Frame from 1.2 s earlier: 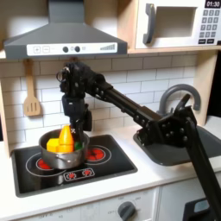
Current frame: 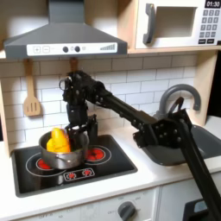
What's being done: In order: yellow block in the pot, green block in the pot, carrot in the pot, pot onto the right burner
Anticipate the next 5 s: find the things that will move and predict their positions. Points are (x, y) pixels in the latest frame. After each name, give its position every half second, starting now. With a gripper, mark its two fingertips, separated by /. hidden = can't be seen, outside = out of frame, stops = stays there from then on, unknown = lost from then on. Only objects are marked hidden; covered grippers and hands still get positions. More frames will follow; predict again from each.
silver pot: (64, 149) (64, 149) (63, 149) (61, 150) (67, 150) (74, 149) (84, 145) (96, 143) (104, 139) stops
orange toy carrot: (61, 143) (54, 146) (52, 146) (51, 145) (58, 146) (66, 146) (77, 143) (88, 141) (97, 141) (97, 143) (97, 143)
yellow block: (54, 146) (57, 145) (56, 145) (55, 145) (61, 145) (67, 144) (77, 141) (89, 138) (99, 134) stops
green block: hidden (70, 145) (69, 145) (68, 144) (72, 144) (78, 143) (88, 140) (101, 138) (110, 138) stops
gripper: (77, 146)/(89, 139) (75, 147)/(91, 140) (73, 151)/(89, 145) (81, 150)/(86, 148) (88, 147)/(89, 147) (98, 145)/(99, 145) (108, 143)/(109, 143) (119, 142)/(120, 142) (120, 146)/(130, 144) (109, 128)/(127, 124) (107, 114)/(126, 111)

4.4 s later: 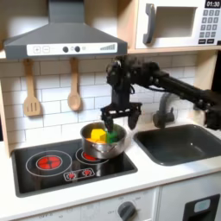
gripper: (110, 130)/(128, 126) (108, 119)/(126, 115) (103, 93)/(122, 90) (104, 90)/(122, 85) (100, 83)/(118, 79) (78, 67)/(96, 63) (76, 61)/(87, 59) (86, 56)/(86, 56) (86, 48)/(86, 48) (80, 47)/(80, 47) (76, 40)/(76, 40)

